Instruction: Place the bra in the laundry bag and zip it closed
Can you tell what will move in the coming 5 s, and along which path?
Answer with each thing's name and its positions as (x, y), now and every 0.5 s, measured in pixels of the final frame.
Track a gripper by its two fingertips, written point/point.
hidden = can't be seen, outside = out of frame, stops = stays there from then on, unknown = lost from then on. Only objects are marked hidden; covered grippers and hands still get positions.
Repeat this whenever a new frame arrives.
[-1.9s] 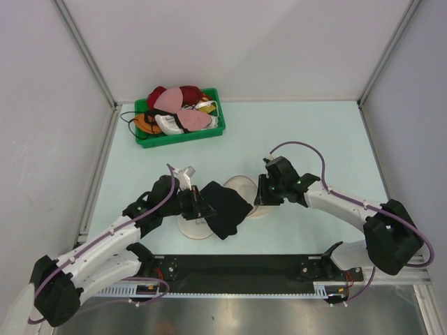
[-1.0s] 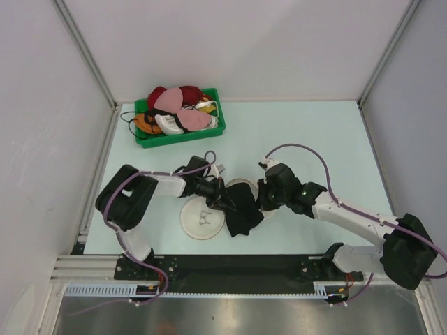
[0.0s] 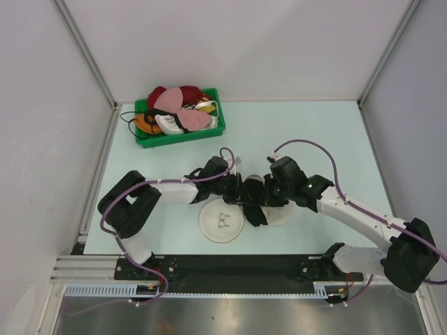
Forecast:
black bra: (254, 201) (269, 202) (274, 201) (275, 201) stops
white mesh laundry bag: (245, 209) (256, 209) (260, 208) (261, 208) (261, 208) (262, 207) (262, 206) (263, 206) stops
robot's left gripper: (252, 203)/(253, 203) (263, 199)/(264, 199) (269, 199)/(270, 199) (271, 199)/(272, 199) (272, 201)/(272, 201) (267, 199)/(275, 198) (227, 193)/(243, 195) (206, 214)/(223, 216) (225, 204)/(225, 204) (227, 205)/(227, 205) (243, 198)/(243, 198)
robot's right gripper: (260, 203)/(260, 203) (268, 197)/(287, 196) (274, 187)/(292, 186) (268, 217)/(283, 215) (260, 205)/(273, 204) (268, 203)/(270, 203) (271, 200)/(272, 200) stops

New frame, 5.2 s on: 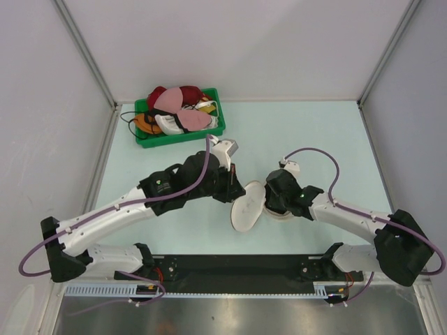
black bra: (277, 198) (277, 196) (276, 193) (275, 190) (274, 191) (269, 189) (267, 188) hidden hidden hidden hidden
white mesh laundry bag: (265, 202) (266, 200) (267, 198) (267, 195) (263, 196) (259, 196) (258, 195) (263, 193) (268, 193) (271, 196) (274, 198)
robot's left gripper: (244, 192)/(244, 192) (245, 191)/(245, 191) (249, 188)/(249, 188) (259, 174)/(259, 174) (244, 178)/(244, 178) (223, 185)/(223, 185) (223, 181)/(223, 181) (214, 183)/(234, 174) (234, 176)/(255, 185) (251, 184)/(260, 187) (260, 196)/(260, 196)
robot's right gripper: (270, 199)/(273, 200) (269, 189)/(281, 191) (267, 186)/(273, 187) (265, 188)/(273, 190) (282, 165)/(304, 172) (262, 206)/(281, 195) (238, 233)/(255, 209) (258, 192)/(259, 191) (278, 189)/(278, 189) (283, 192)/(283, 192) (285, 179)/(299, 185)

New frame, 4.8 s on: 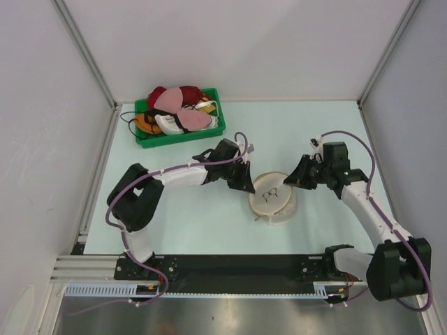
robot's left gripper: (254, 192)/(255, 192) (263, 190)/(263, 190) (261, 193)/(261, 193) (243, 190)/(259, 190) (253, 211)/(267, 218) (259, 213)/(278, 219) (264, 213)/(264, 213) (243, 204)/(243, 204) (262, 215)/(262, 215) (276, 217)/(276, 217) (278, 220)/(278, 220)
robot's right gripper: (285, 182)/(286, 182) (295, 182)/(315, 193) (282, 213)/(290, 227) (277, 219)/(277, 219) (279, 209)/(279, 209) (280, 209)/(280, 209) (280, 208)/(280, 208) (280, 207)/(280, 207) (266, 179)/(275, 184) (281, 194)/(293, 203) (281, 204)/(291, 216)

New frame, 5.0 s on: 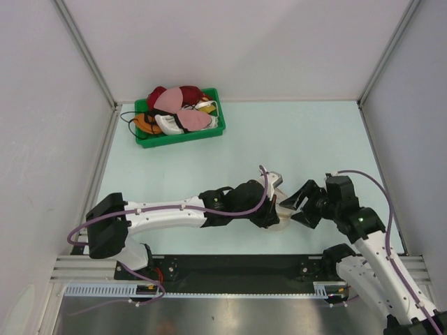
white mesh laundry bag: (272, 204) (274, 205) (270, 201) (255, 190) (259, 195) (266, 199) (263, 193) (254, 185) (263, 191) (267, 195) (262, 193)
robot's left gripper: (278, 220)/(278, 220) (281, 223)/(281, 223) (254, 212)/(254, 212) (245, 208)/(245, 208) (268, 212)/(268, 212) (274, 216)/(274, 216) (247, 207)/(247, 207) (254, 209)/(254, 209) (273, 213)/(273, 213) (276, 218)/(276, 218) (244, 200)/(244, 200)
robot's right gripper: (281, 204)/(291, 216) (284, 209)/(290, 222) (286, 206)/(286, 206) (268, 175)/(268, 175) (270, 169)/(288, 178) (276, 200)/(287, 211) (282, 199)/(282, 200) (263, 168)/(264, 169) (275, 171)/(294, 180) (278, 201)/(286, 211) (280, 196)/(280, 196)

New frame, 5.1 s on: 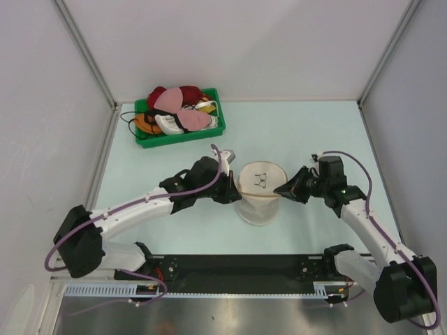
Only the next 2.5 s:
white mesh laundry bag: (261, 193) (243, 203) (244, 211) (244, 209) stops
robot's left gripper: (239, 196)/(239, 196) (257, 204)/(257, 204) (263, 211)/(263, 211) (265, 213)/(265, 213) (237, 203)/(237, 203) (200, 202)/(218, 208)
robot's right gripper: (276, 191)/(276, 191) (254, 167)/(262, 172) (270, 191)/(284, 201) (263, 195)/(263, 196) (268, 193)/(268, 193) (276, 191)/(293, 201)

